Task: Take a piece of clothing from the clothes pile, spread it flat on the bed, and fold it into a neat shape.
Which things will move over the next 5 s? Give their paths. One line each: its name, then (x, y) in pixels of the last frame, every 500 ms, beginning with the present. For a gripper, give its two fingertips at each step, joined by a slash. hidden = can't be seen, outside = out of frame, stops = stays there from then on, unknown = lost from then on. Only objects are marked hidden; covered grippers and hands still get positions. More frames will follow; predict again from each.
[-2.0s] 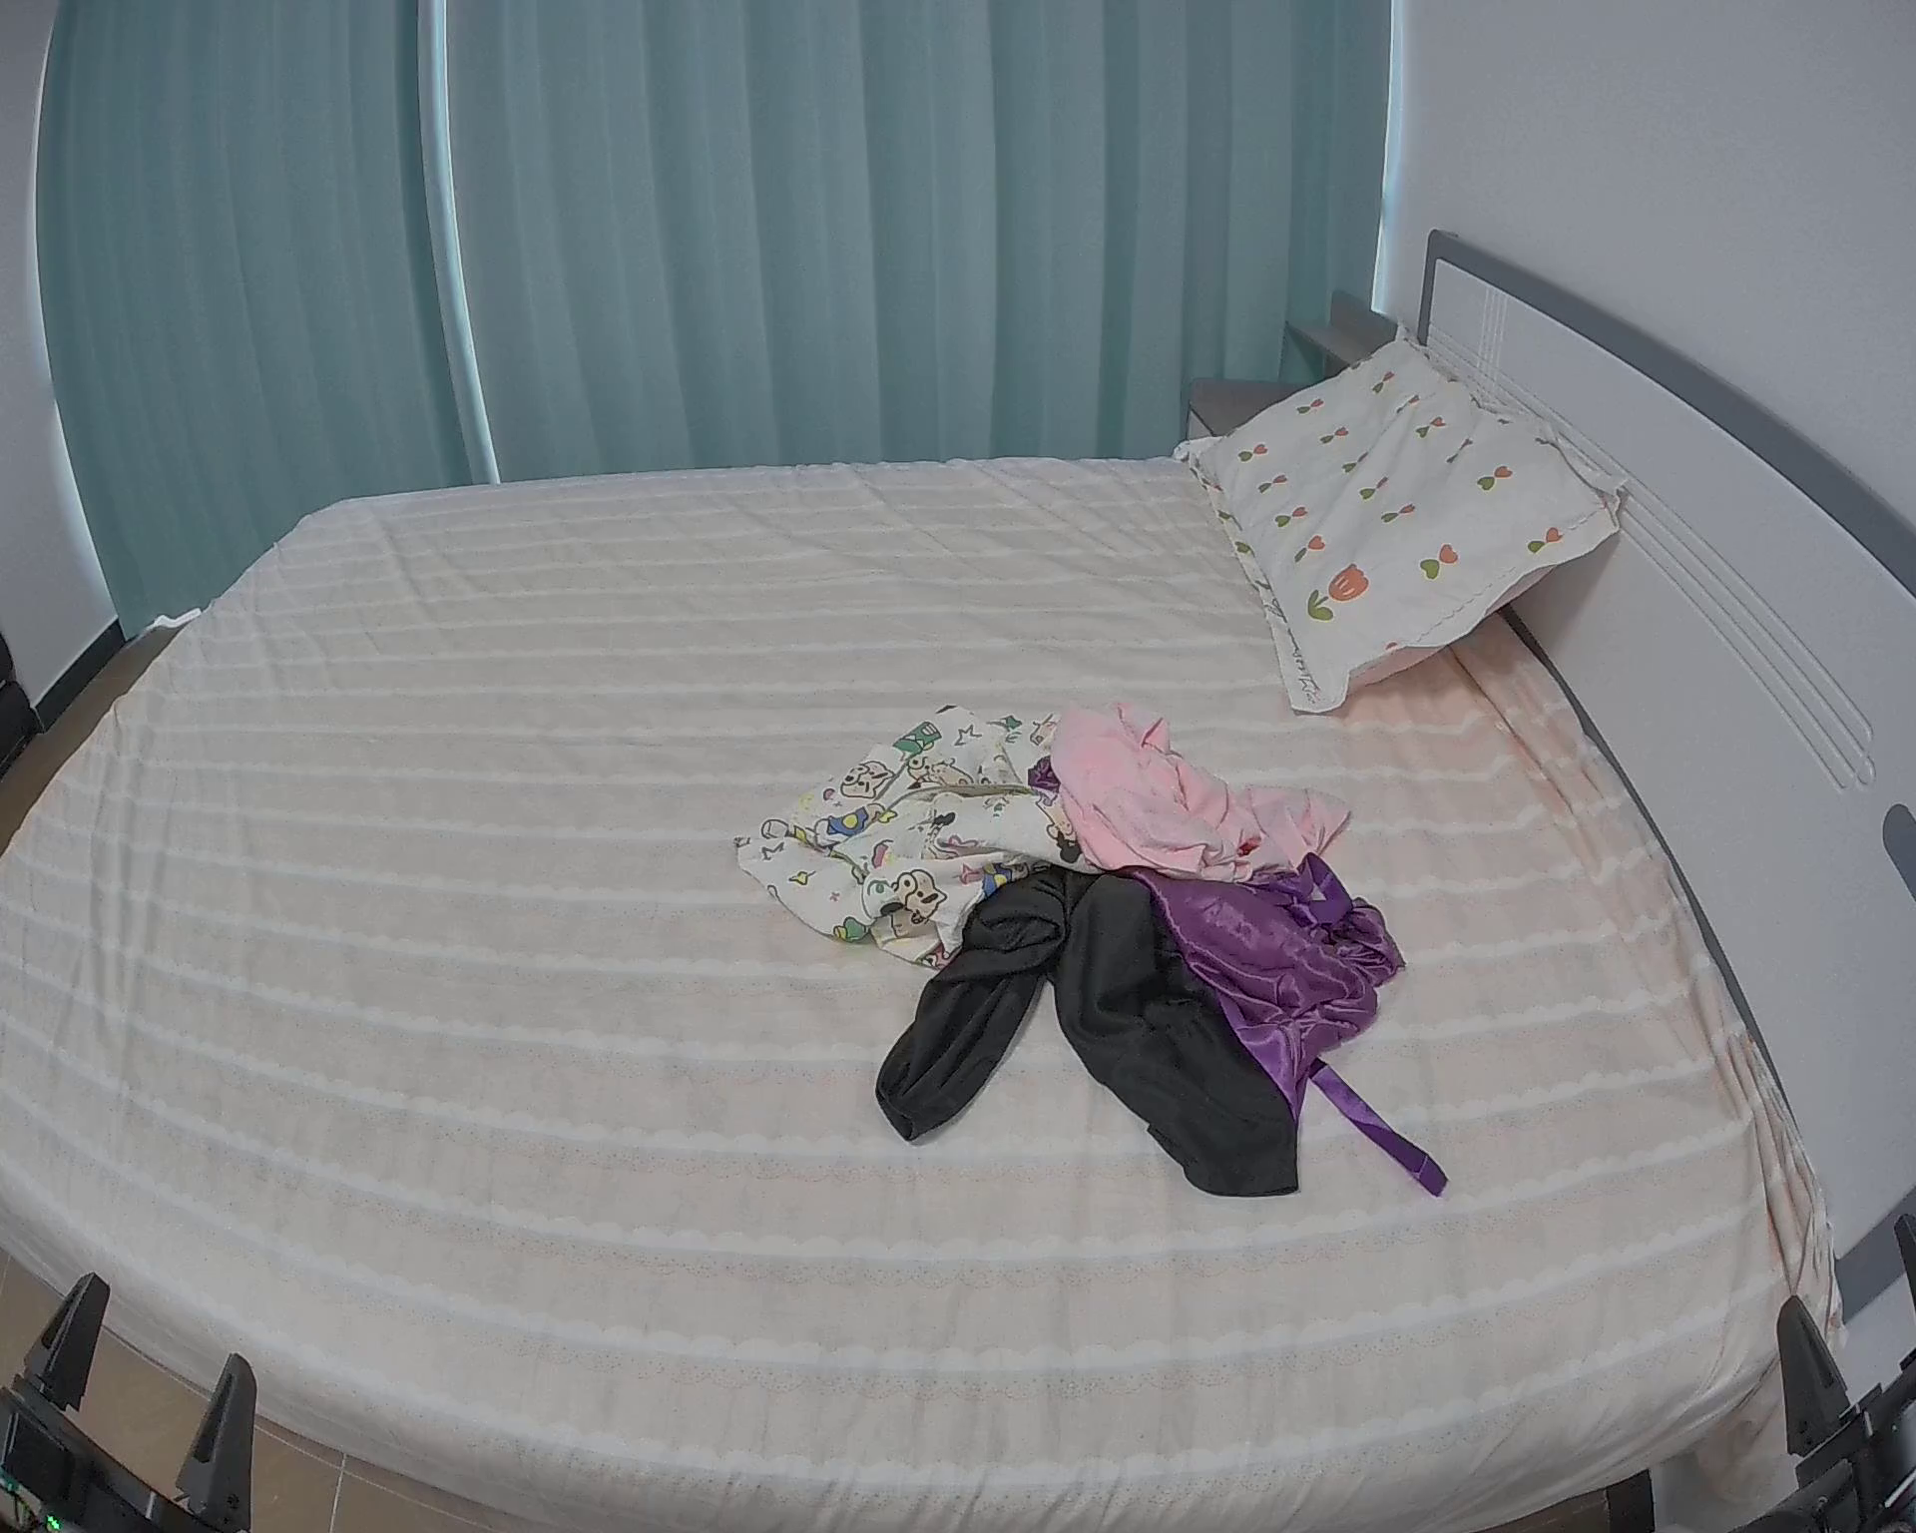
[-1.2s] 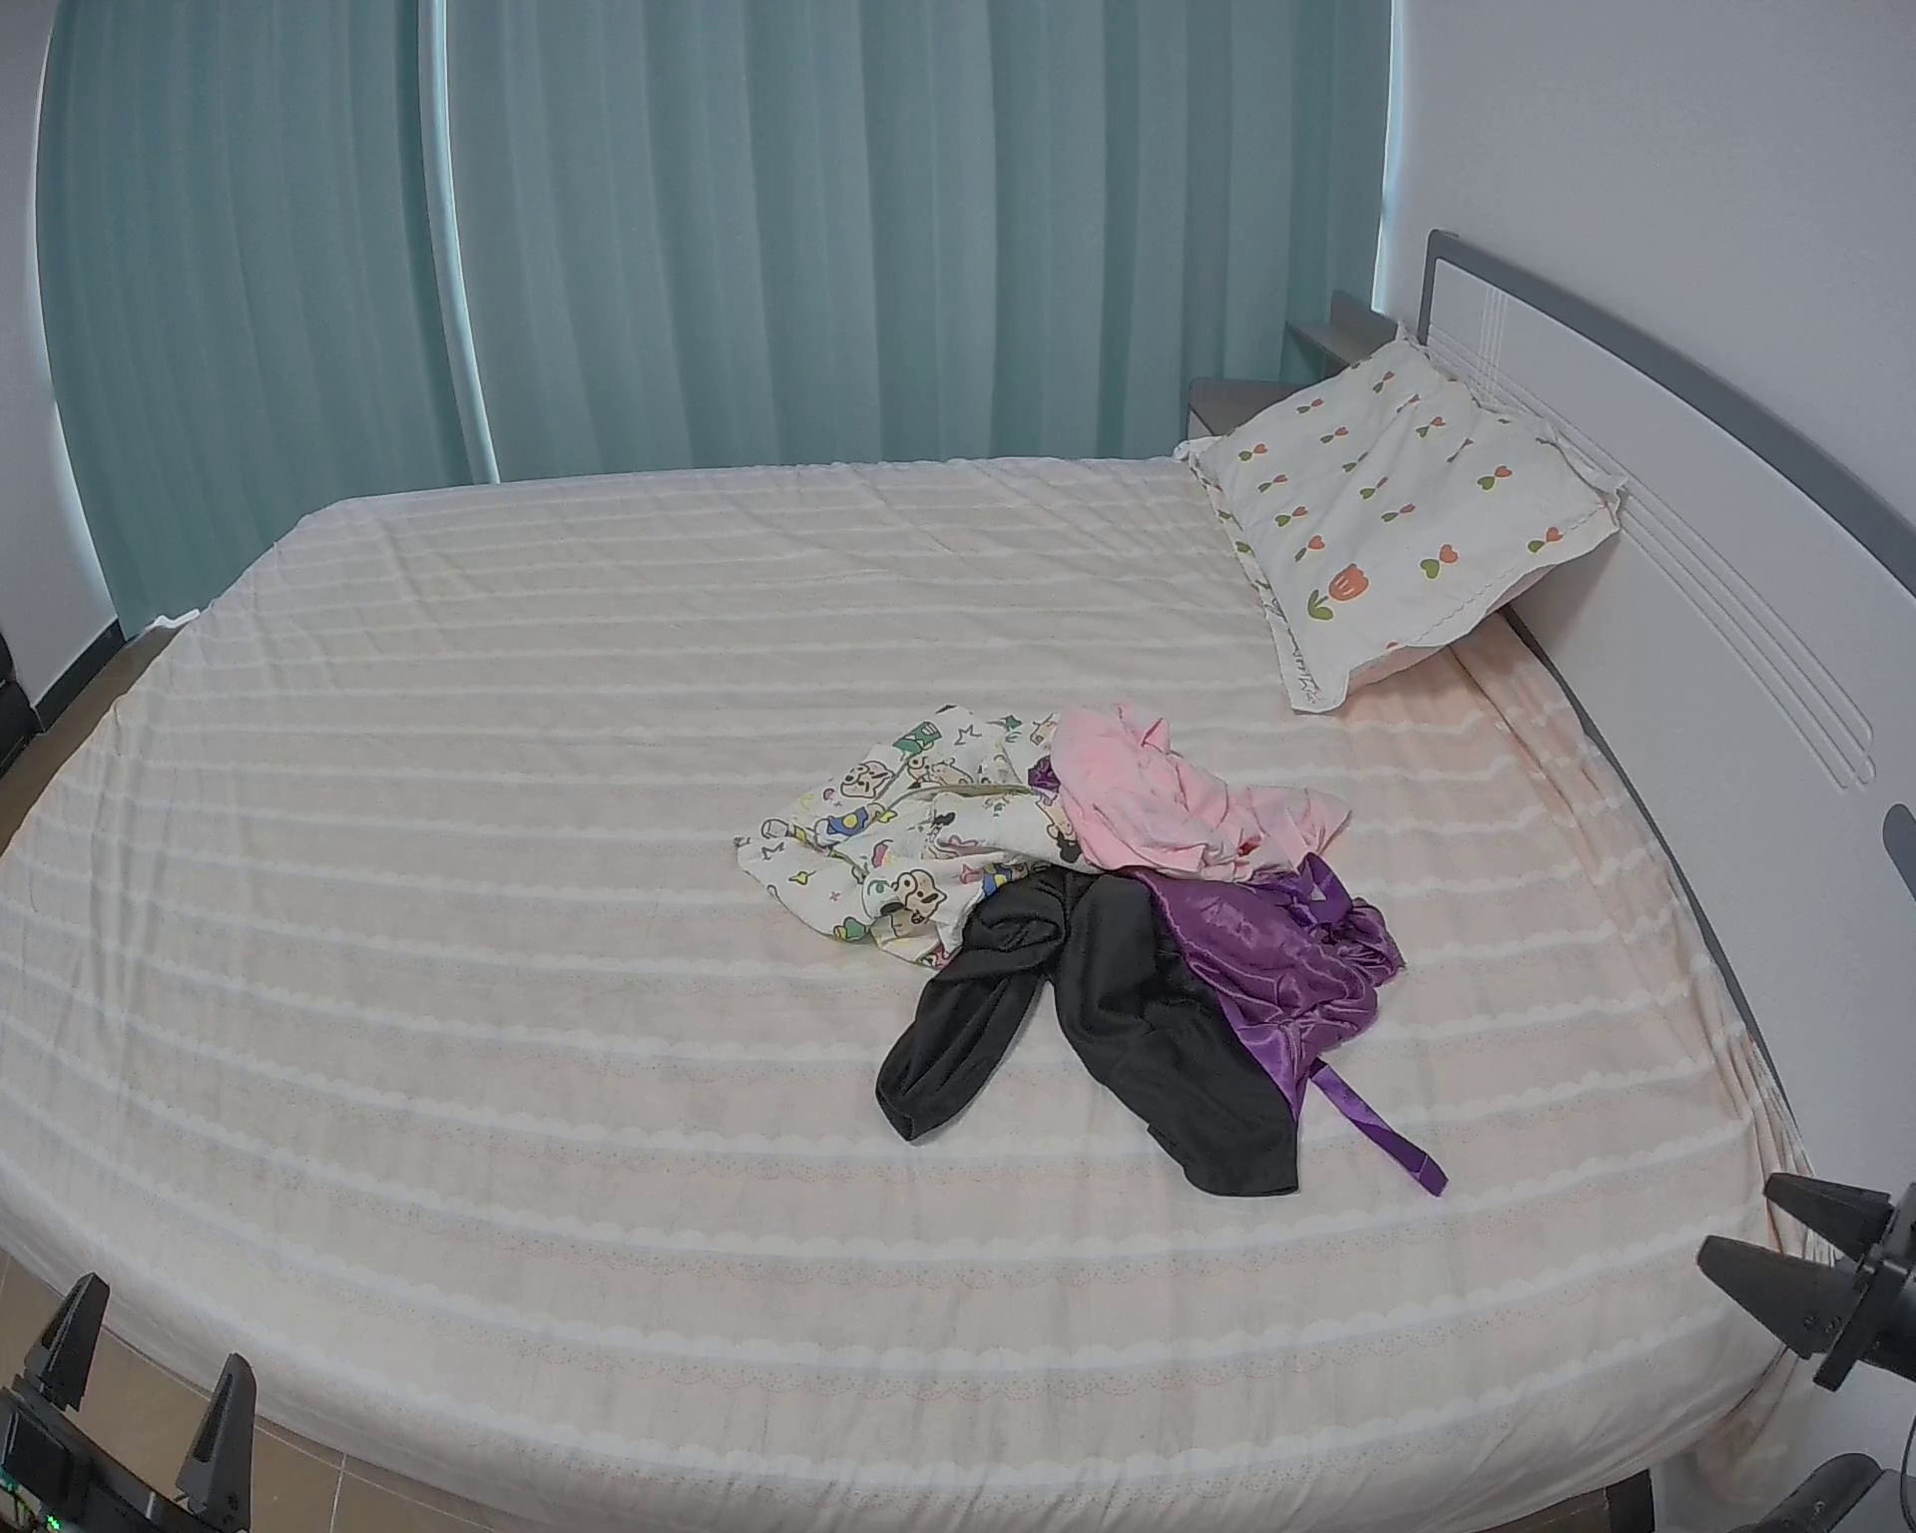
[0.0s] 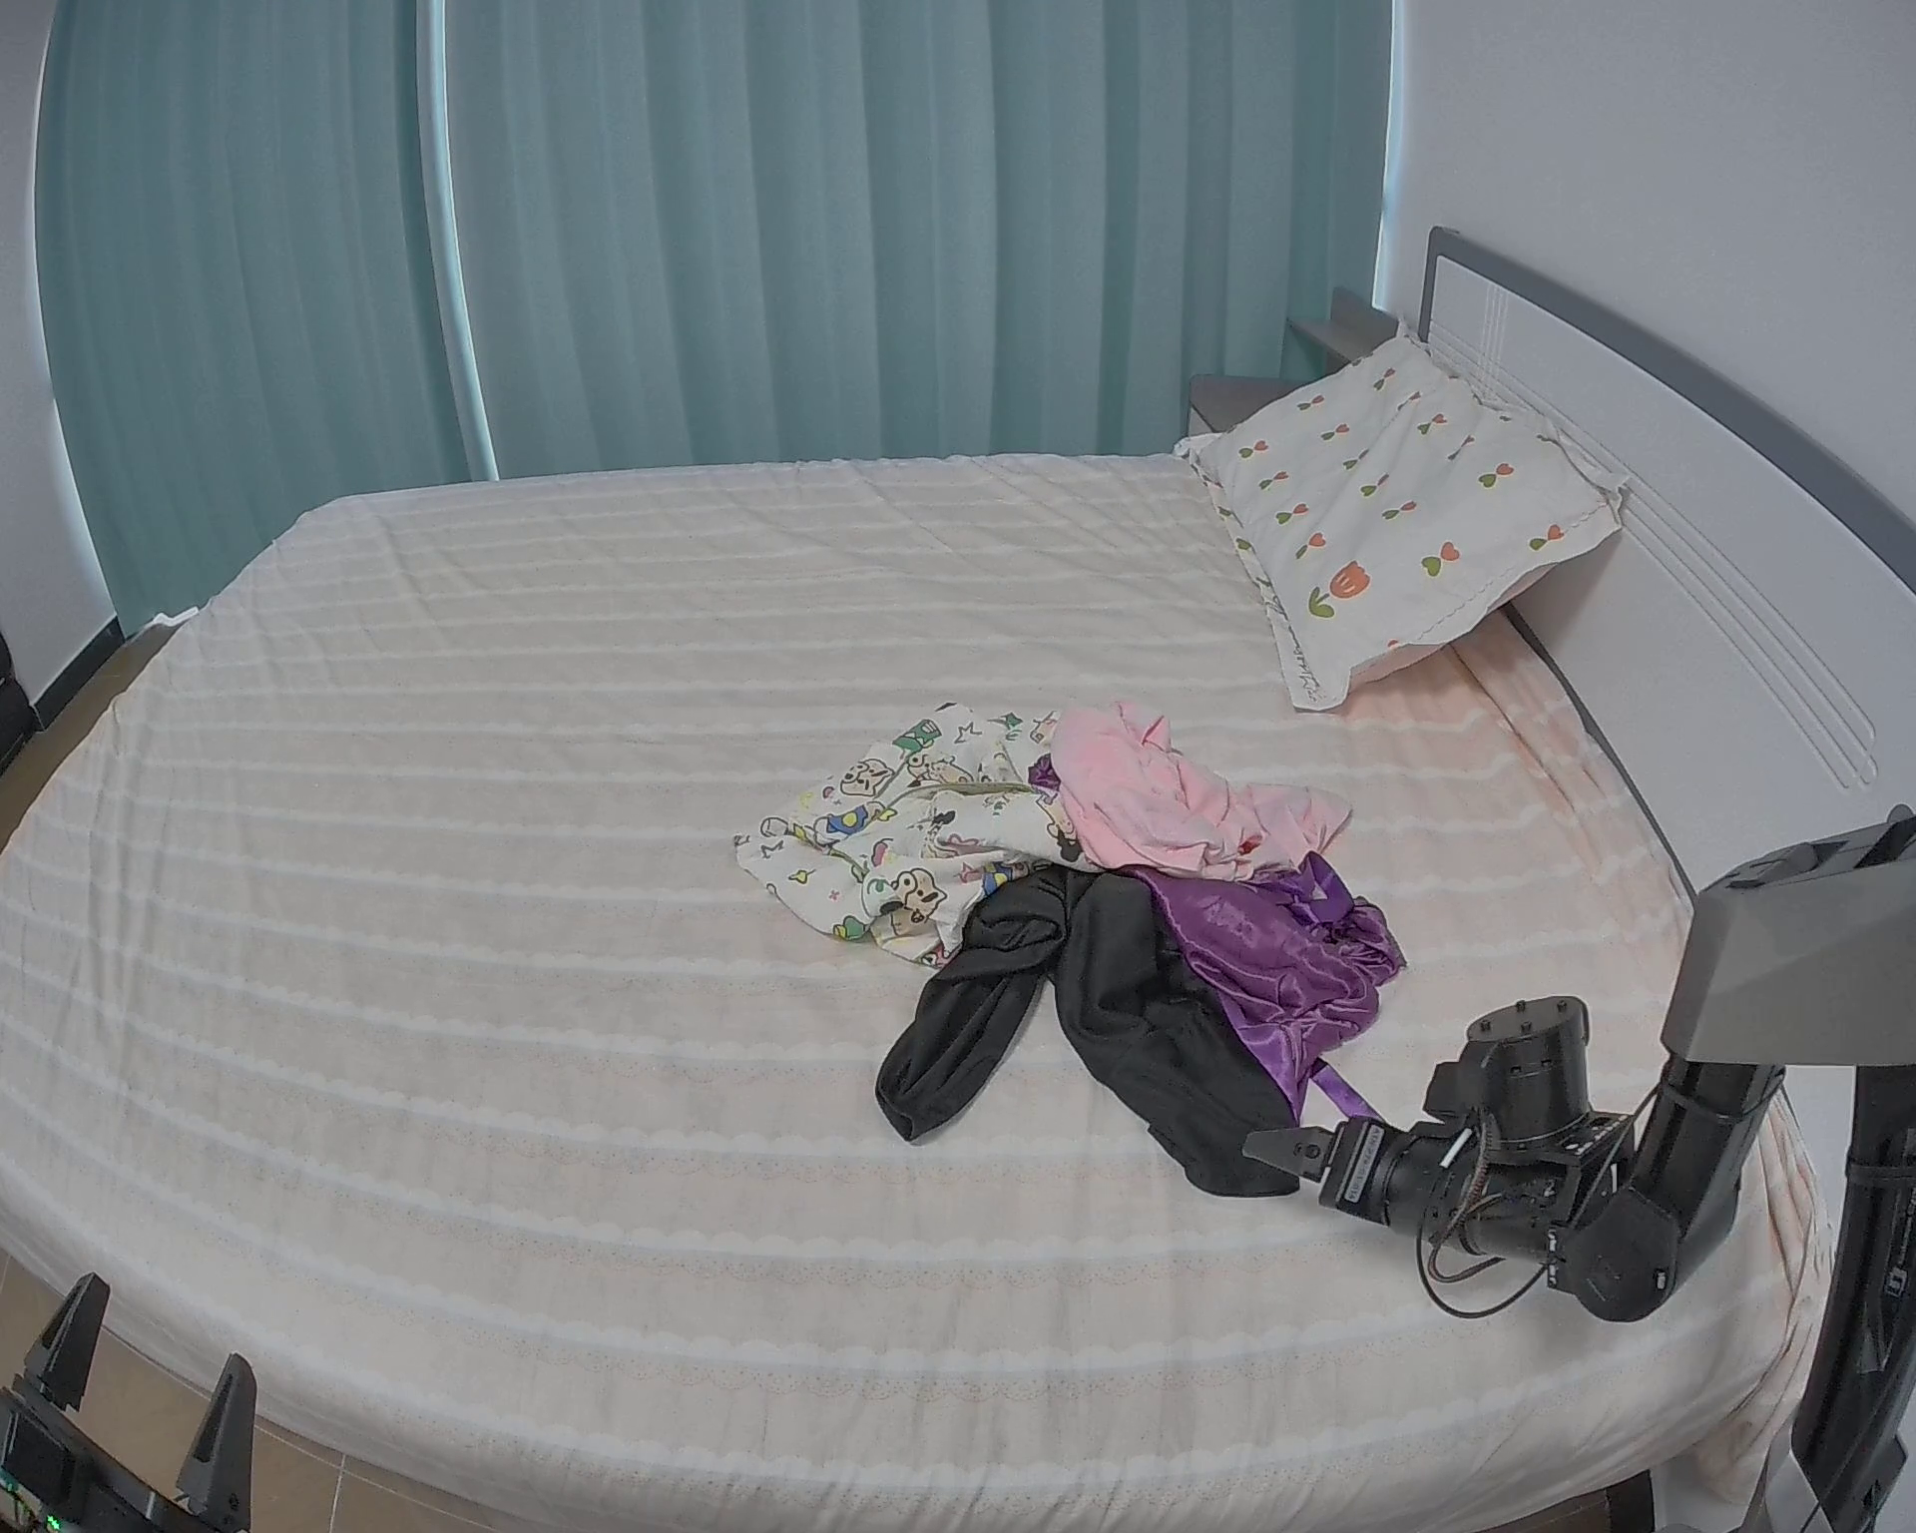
black T-shirt: (1096, 1012) (1096, 1012) (1096, 1012) (1095, 1019) (1097, 1029) (1106, 1041) (1116, 1052) stops
robot's left gripper: (100, 1280)/(237, 1357) (100, 1280)/(237, 1358) (100, 1280)/(237, 1358) (100, 1280)/(237, 1358) (100, 1280)/(237, 1357) (100, 1280)/(237, 1358) (98, 1280)/(233, 1355) outside/(65, 1247) (155, 1169)/(285, 1266) (399, 1180)/(535, 1221) (625, 1192)/(776, 1166)
robot's right gripper: (1255, 1139)/(1355, 1180) (1210, 1110)/(1315, 1150) (1175, 1122)/(1289, 1144) (1220, 1146)/(1228, 1147) (1287, 1221)/(1293, 1224) (1322, 1253)/(1327, 1257) (1327, 1248)/(1333, 1253) stops

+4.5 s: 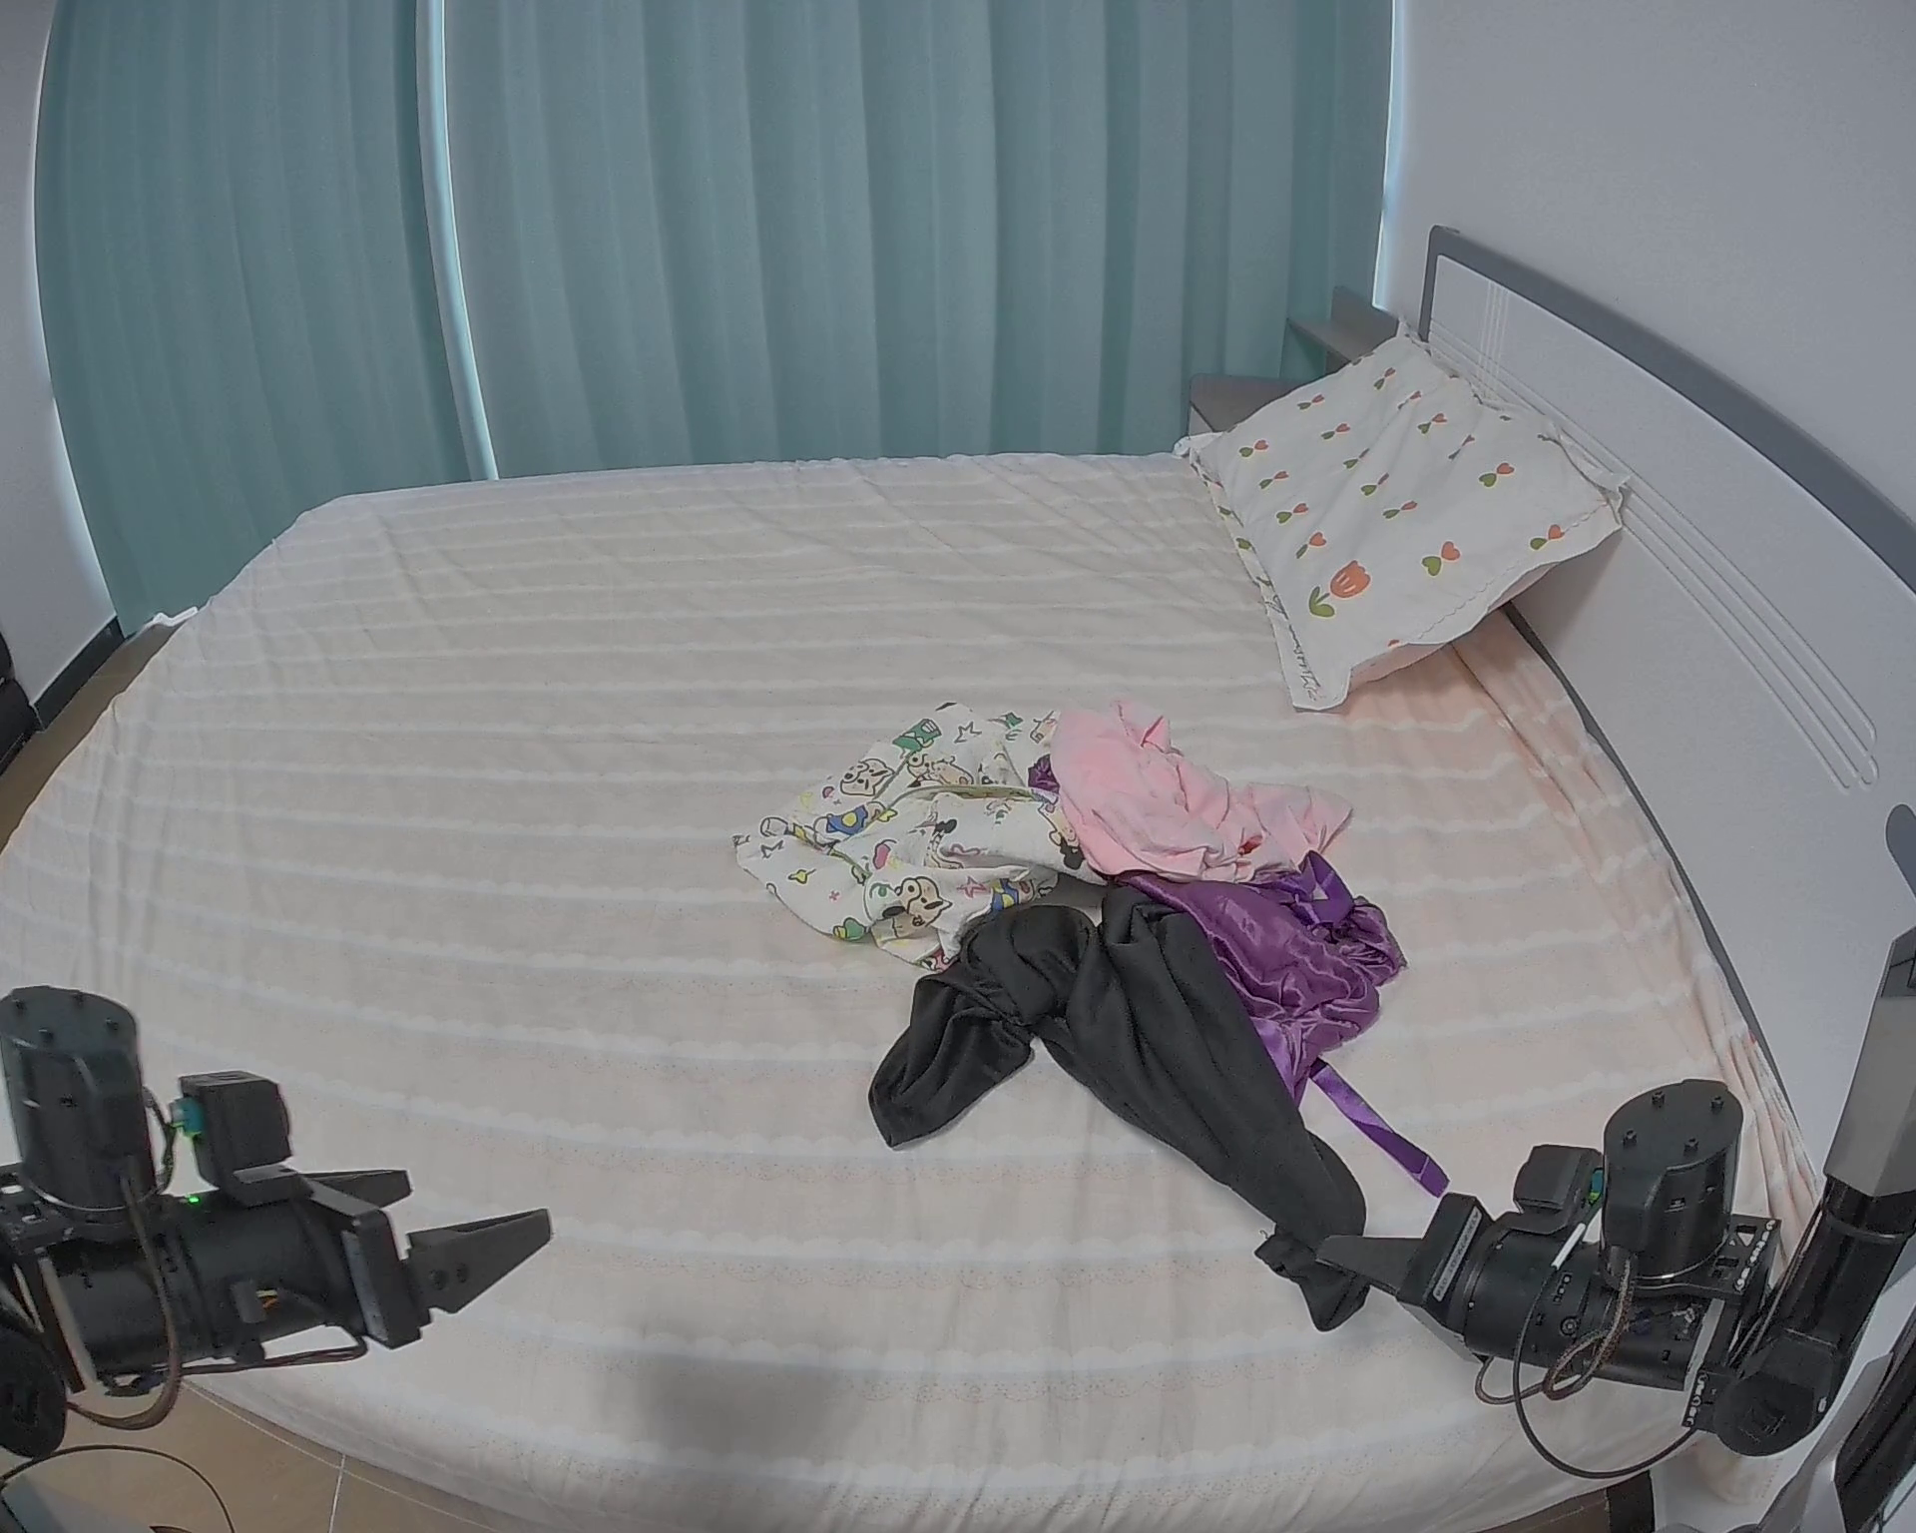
black T-shirt: (1120, 1057) (1120, 1057) (1120, 1057) (1120, 1057) (1120, 1059) (1118, 1060) (1108, 1066) (1085, 1082) (1063, 1098) (1052, 1105) (1049, 1105)
robot's left gripper: (399, 1180)/(535, 1221) (625, 1192)/(776, 1166) (765, 1138)/(907, 1097) (839, 1128)/(970, 1092) (867, 1103)/(992, 1066) (881, 1096)/(982, 1071) (877, 1107)/(884, 1104) (834, 1043)/(842, 1039) (706, 908)/(712, 902) (712, 983)/(718, 976) (710, 1027)/(715, 1020)
robot's right gripper: (1328, 1246)/(1334, 1250) (1335, 1240)/(1340, 1245) (1335, 1239)/(1340, 1243) (1331, 1235)/(1337, 1240) (1321, 1246)/(1327, 1250) (1325, 1235)/(1331, 1239) (1327, 1221)/(1333, 1226) (1352, 1111)/(1356, 1117) (1426, 942)/(1426, 948) (1345, 1111)/(1348, 1117) (1340, 1127)/(1343, 1132)

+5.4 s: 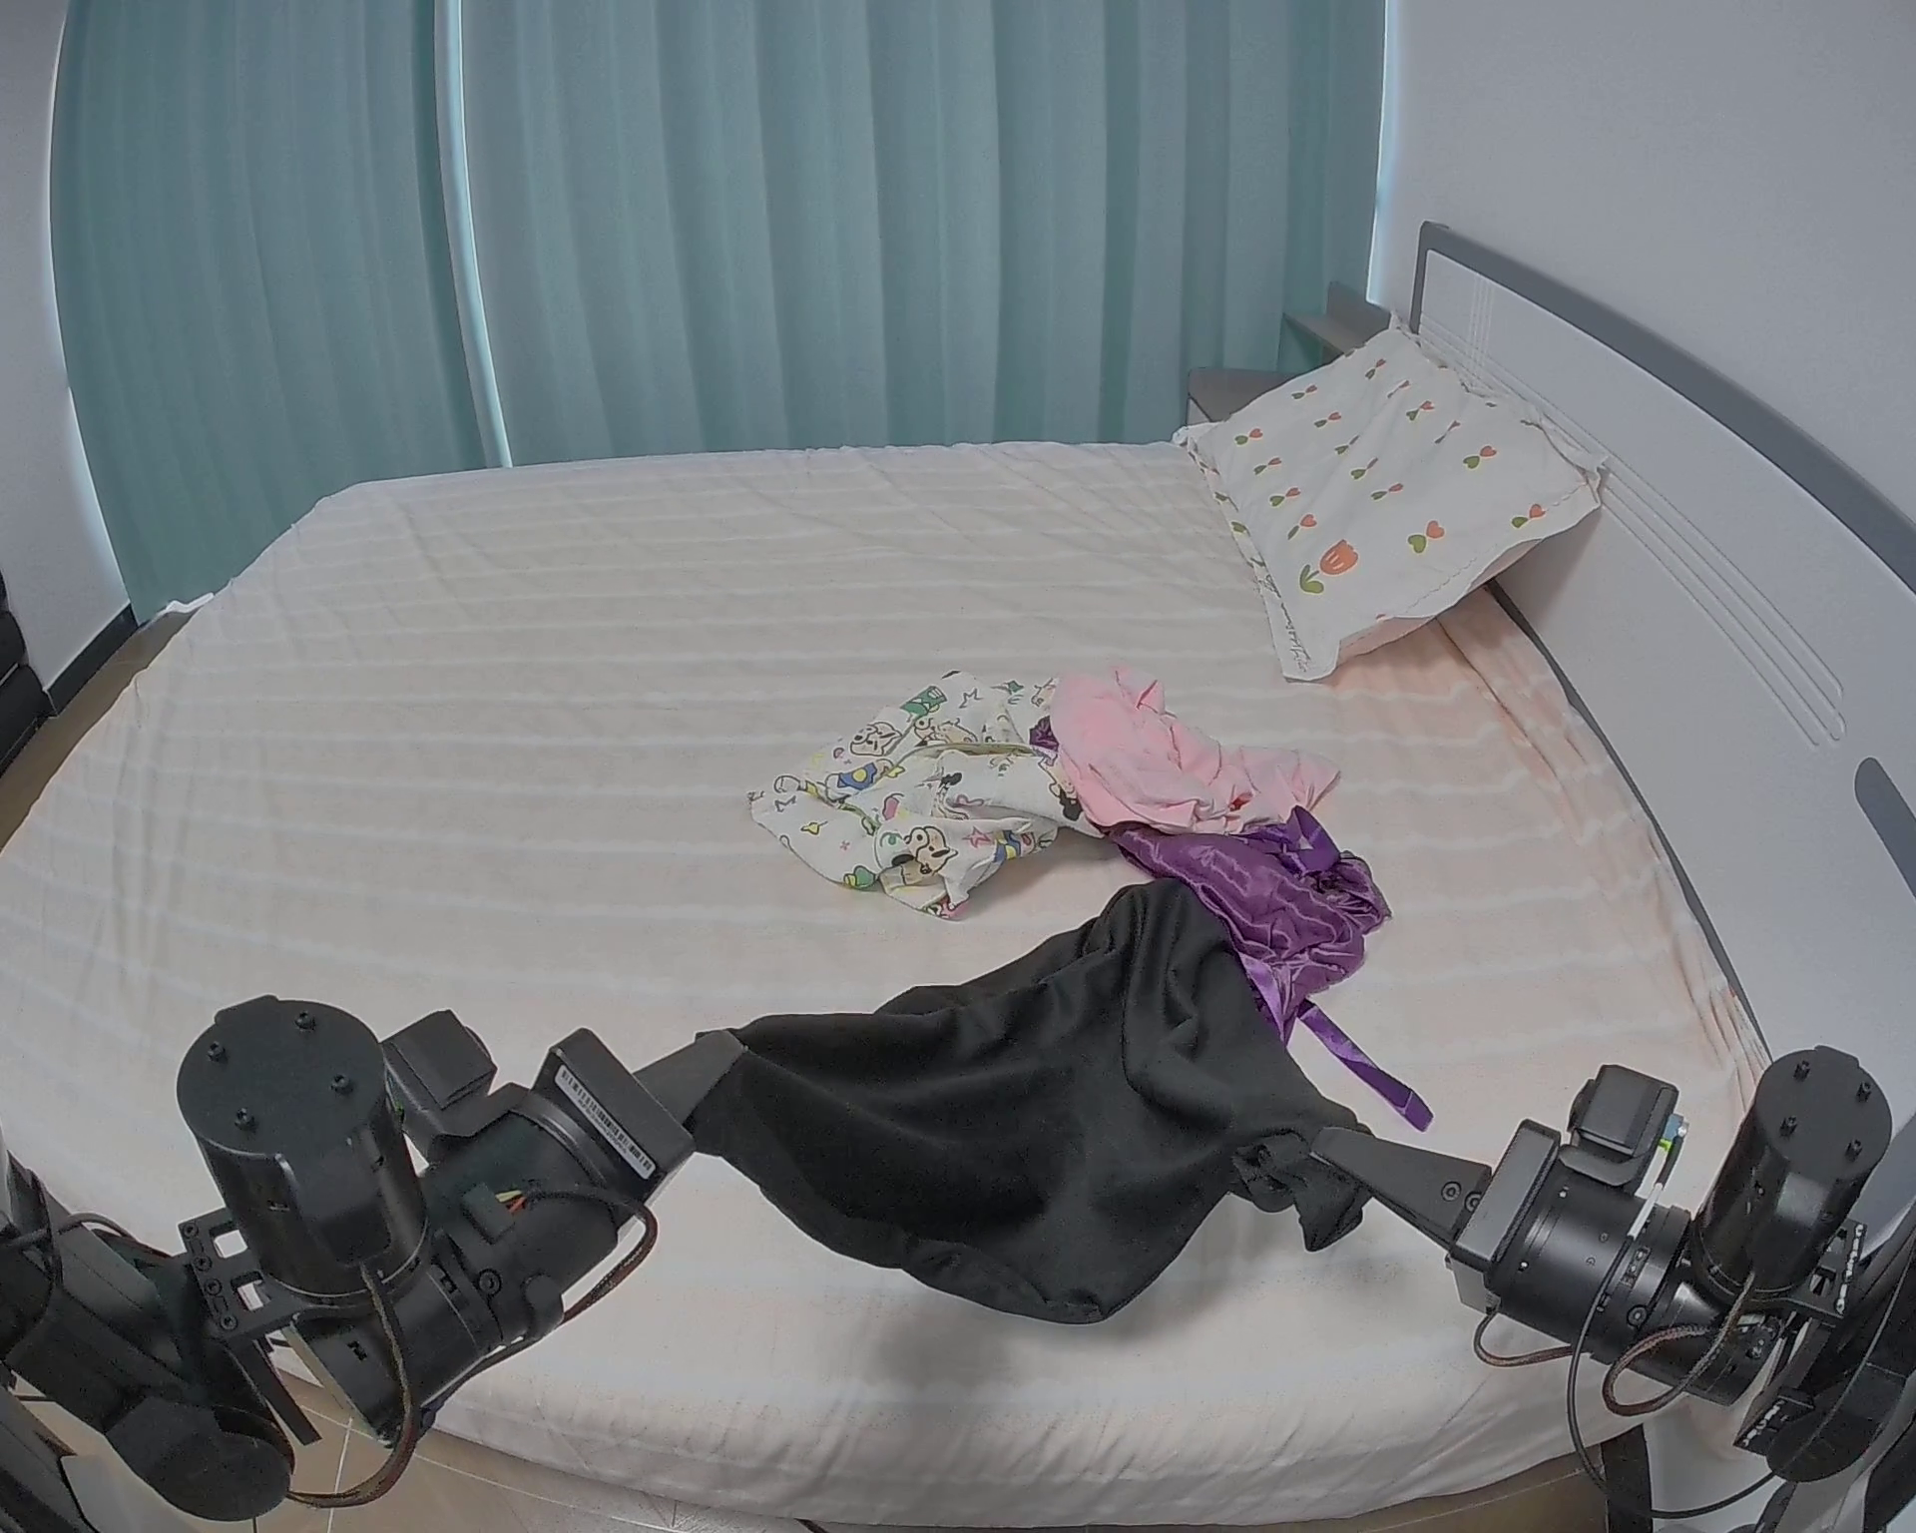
black T-shirt: (1048, 1108) (1057, 1111) (1066, 1144) (1077, 1159) (1088, 1174) (1099, 1189) (1102, 1193) (1105, 1198) (1094, 1156) (1087, 1108) (1089, 1048)
robot's left gripper: (722, 1050)/(727, 1044) (713, 1062)/(718, 1055) (712, 1073)/(717, 1067) (712, 1071)/(718, 1065) (714, 1073)/(719, 1066) (715, 1070)/(719, 1063) (717, 1072)/(721, 1066) (698, 1076)/(702, 1069) (656, 1050)/(660, 1044) (532, 925)/(534, 917) (424, 743)/(426, 732)
robot's right gripper: (1329, 1138)/(1332, 1143) (1336, 1130)/(1339, 1135) (1349, 1115)/(1352, 1121) (1346, 1119)/(1349, 1124) (1338, 1127)/(1341, 1132) (1343, 1122)/(1346, 1127) (1346, 1118)/(1349, 1124) (1350, 1114)/(1353, 1119) (1446, 1028)/(1446, 1032) (1655, 754)/(1651, 760) (1677, 339)/(1677, 351)

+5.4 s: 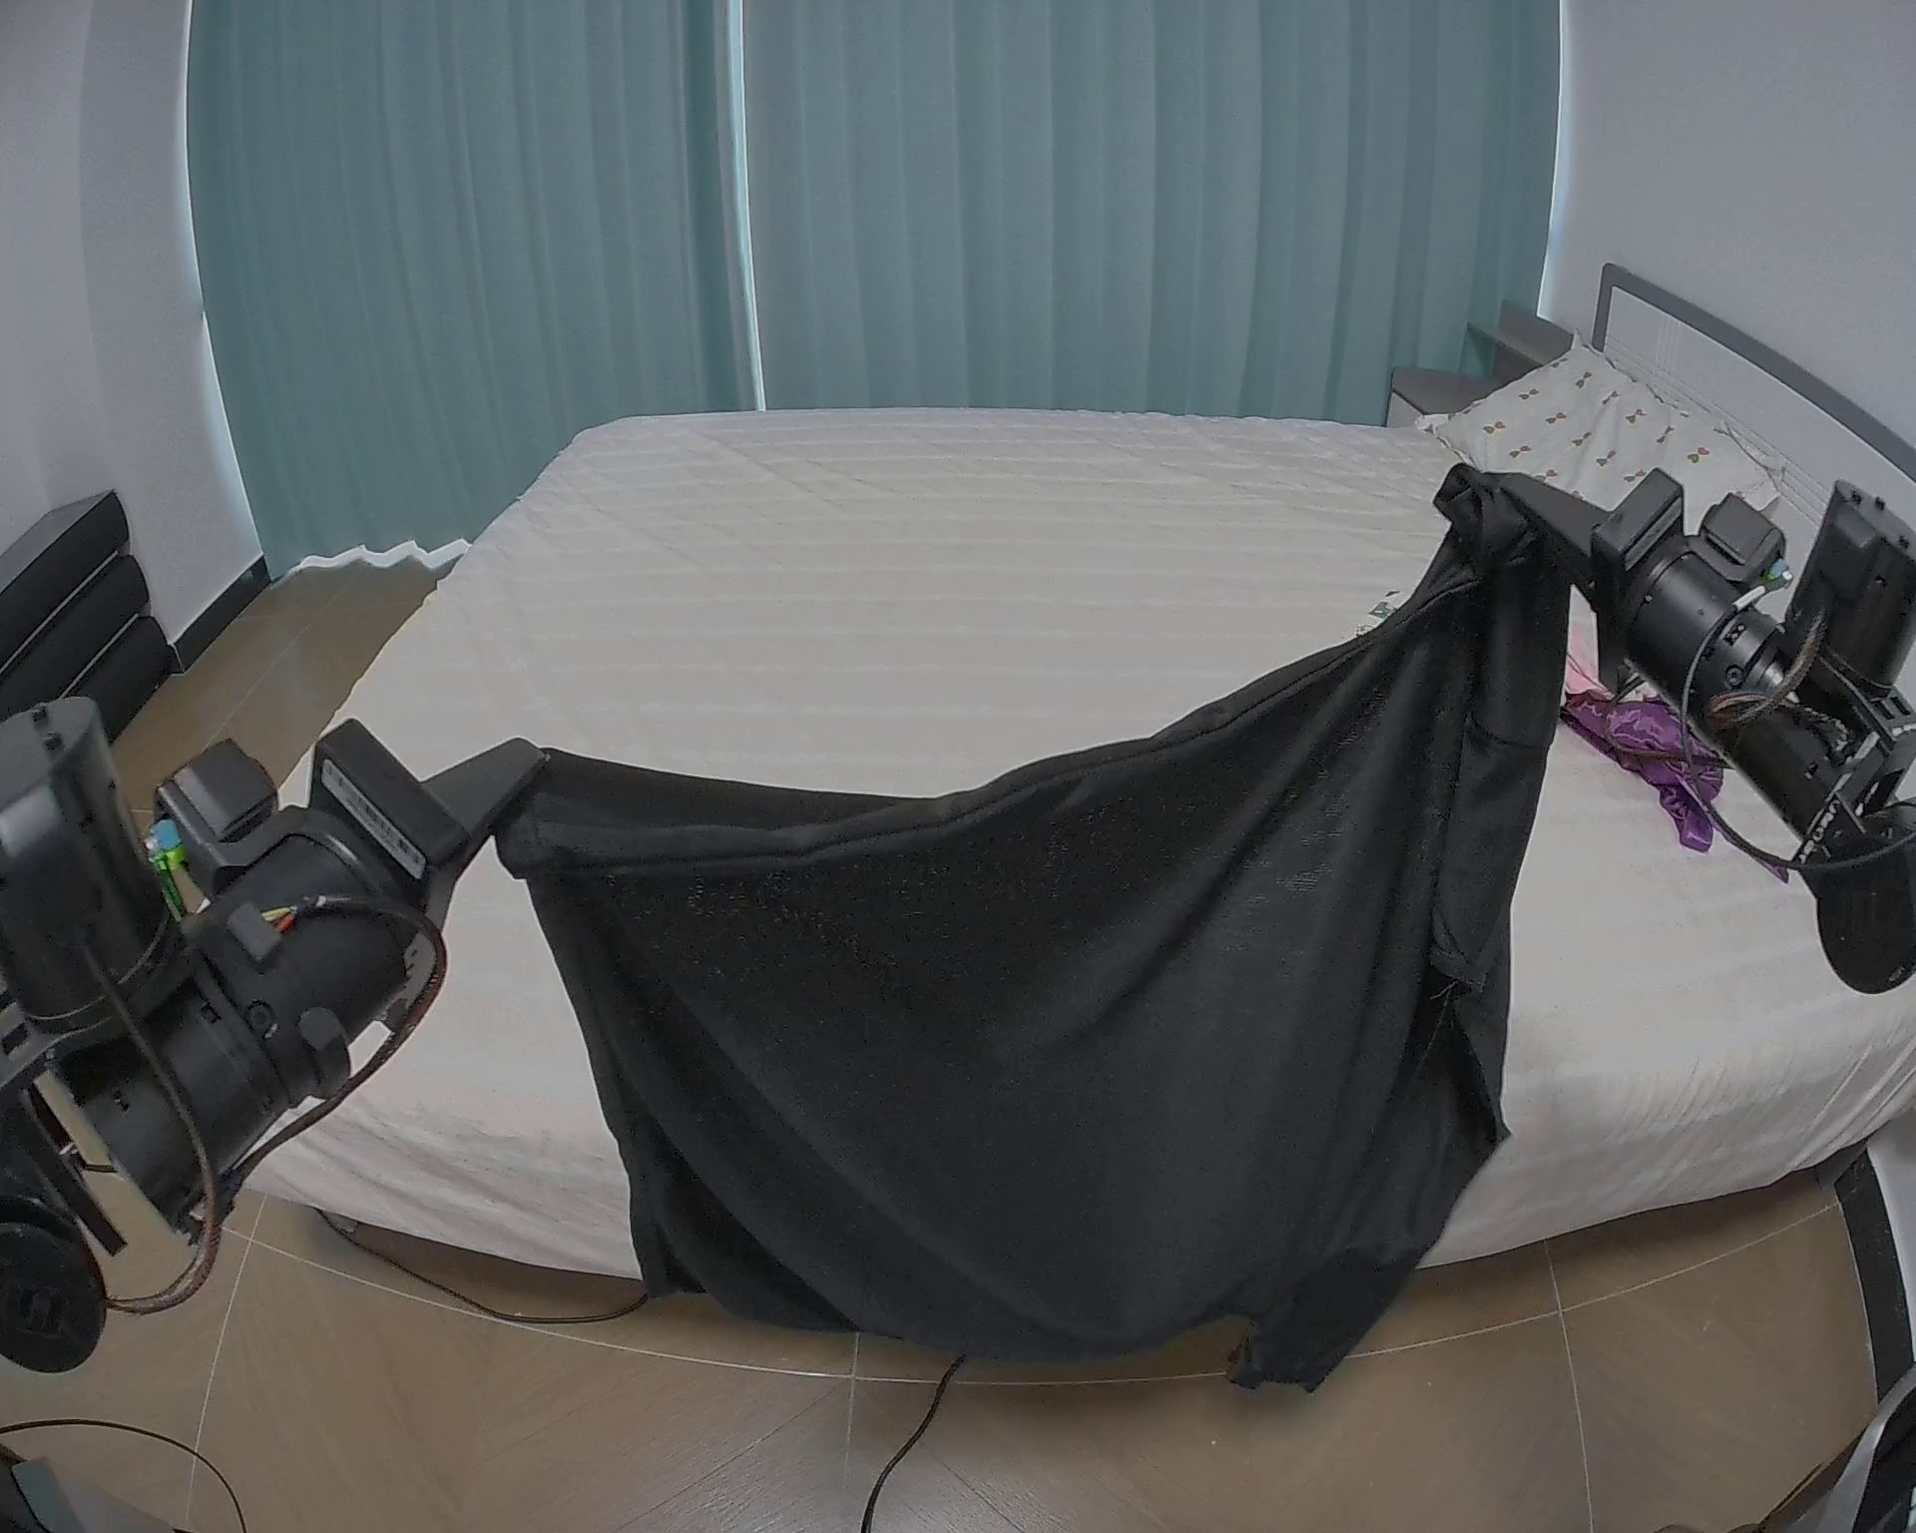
black T-shirt: (1090, 1000) (1087, 985) (1080, 1086) (1072, 1165) (1069, 1199) stops
robot's left gripper: (525, 765)/(528, 756) (581, 773)/(585, 765) (629, 805)/(634, 798) (682, 879)/(688, 872) (624, 975)/(701, 878) (568, 1042)/(650, 942) (623, 1164)/(691, 1046) (661, 1194)/(719, 1076) (663, 1205)/(722, 1088) stops
robot's right gripper: (1508, 488)/(1510, 497) (1458, 475)/(1461, 483) (1387, 527)/(1391, 534) (1326, 662)/(1335, 673) (1330, 778)/(1405, 849) (1362, 915)/(1440, 985) (1302, 984)/(1371, 1060) (1285, 998)/(1356, 1071) (1261, 1001)/(1337, 1072) (1258, 1006)/(1334, 1083) (1335, 1024)/(1339, 1029)

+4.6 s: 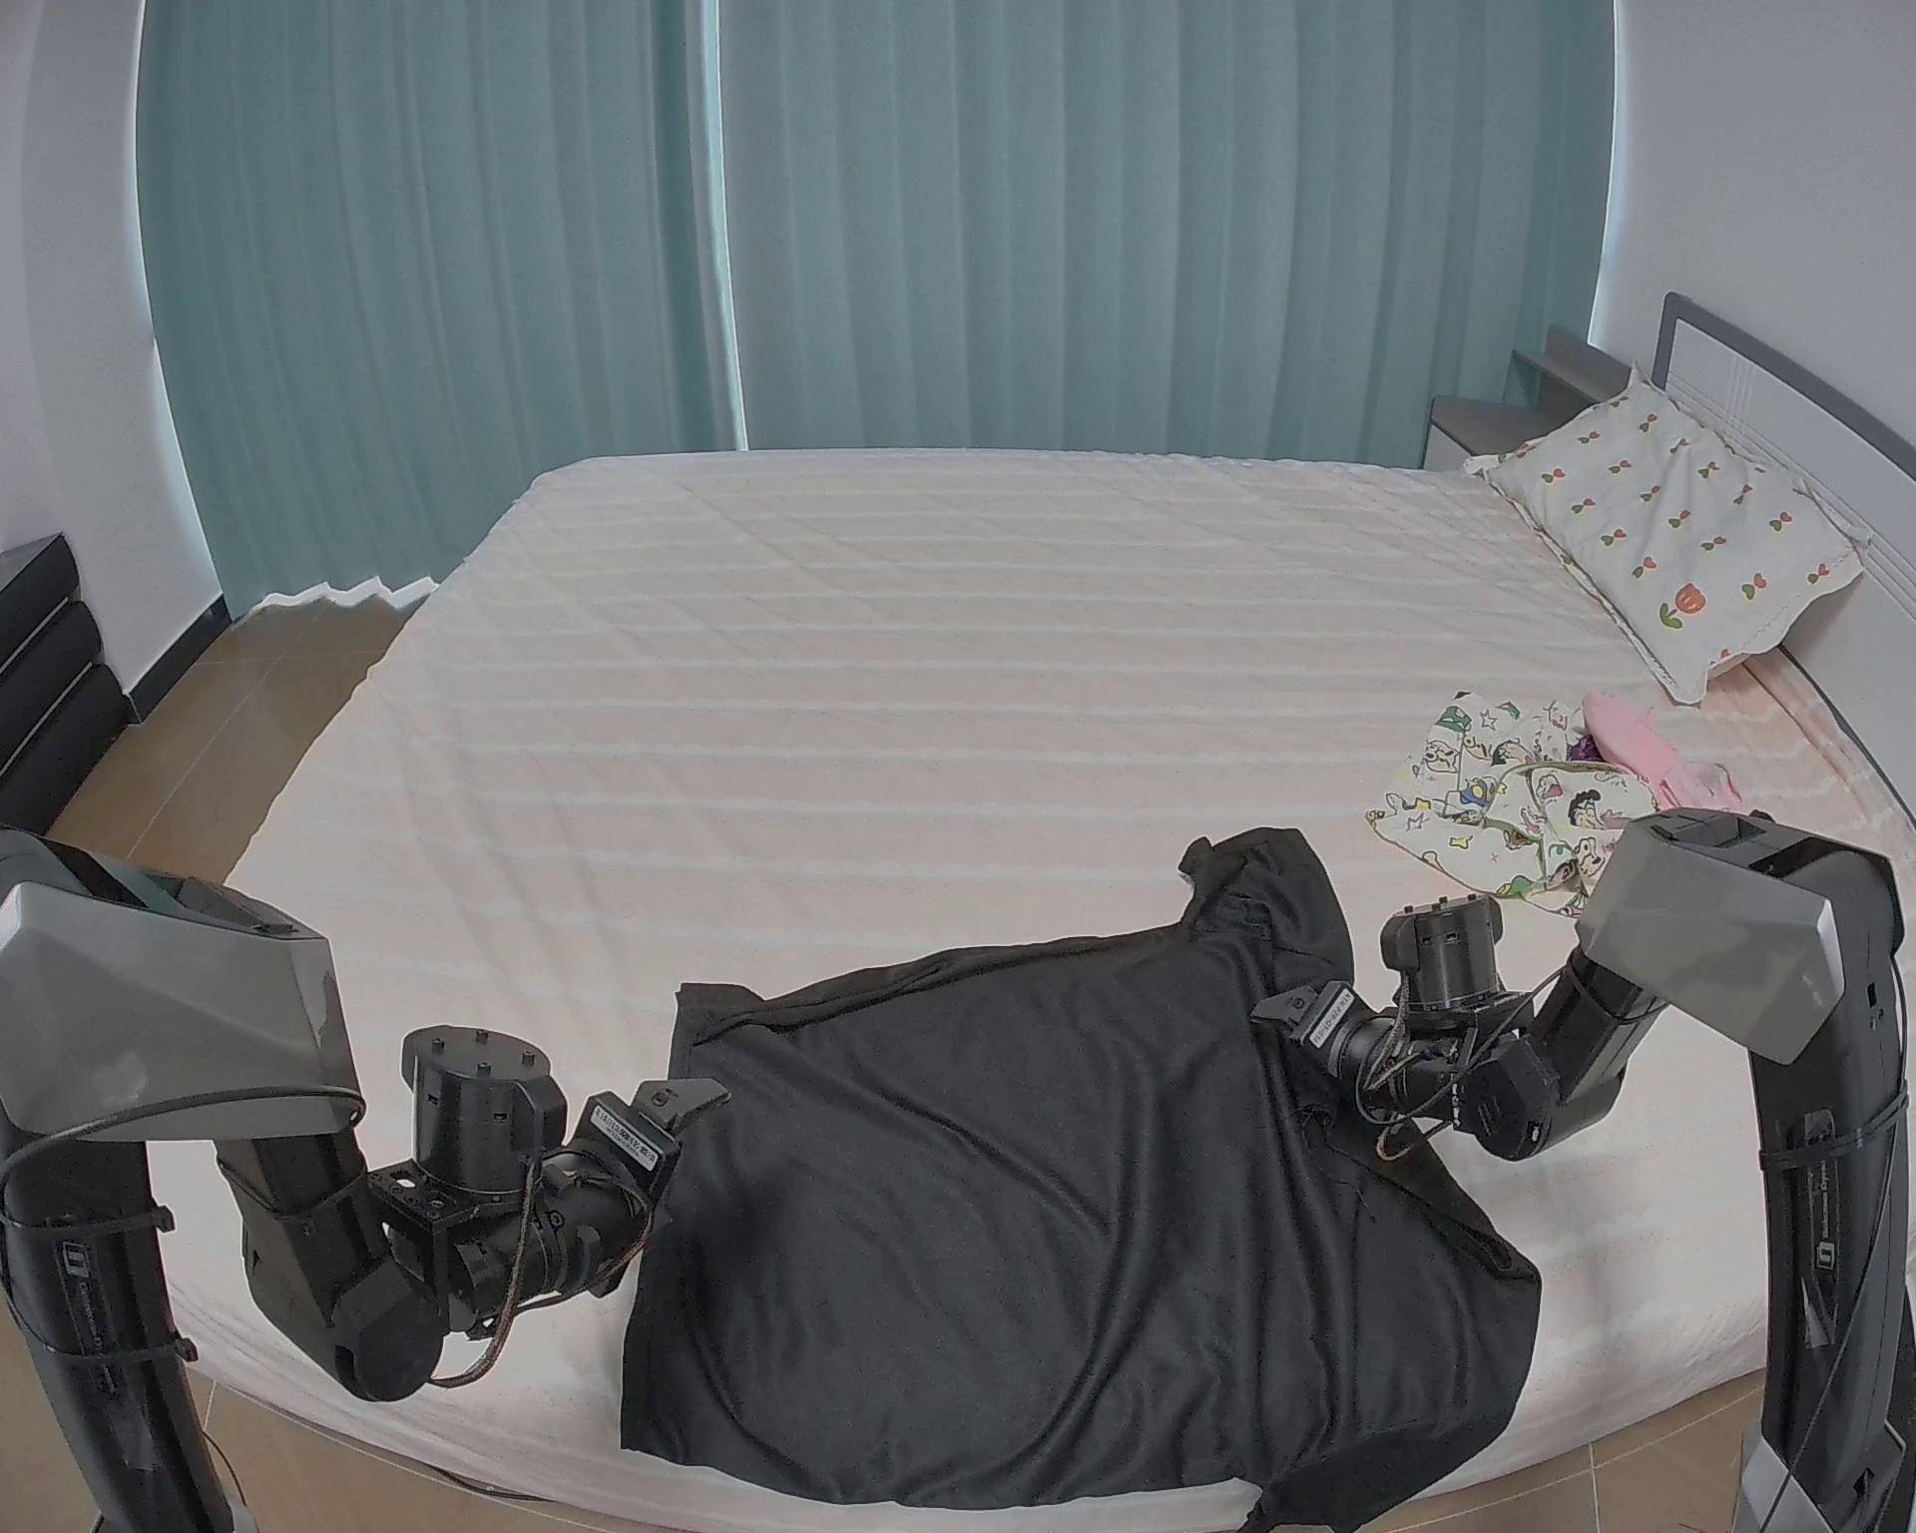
black T-shirt: (1069, 1204) (1072, 1201) (1082, 1196) (1092, 1191) (1102, 1186) (1099, 1158) (1098, 1093) stops
robot's left gripper: (660, 1211)/(718, 1093) (660, 1212)/(718, 1094) (661, 1212)/(718, 1094) (660, 1212)/(718, 1095) (660, 1213)/(718, 1095) (667, 1241)/(731, 1128) (649, 1331)/(752, 1255) (638, 1321)/(755, 1268) (632, 1318)/(752, 1276) (658, 1323)/(665, 1321) (601, 1340)/(608, 1339)
robot's right gripper: (1264, 1011)/(1333, 1080) (1352, 1009)/(1356, 1013) (1452, 891)/(1454, 896) (1475, 881)/(1477, 886) (1471, 851)/(1510, 938) (1459, 899)/(1500, 989) (1470, 959)/(1511, 1051) stops

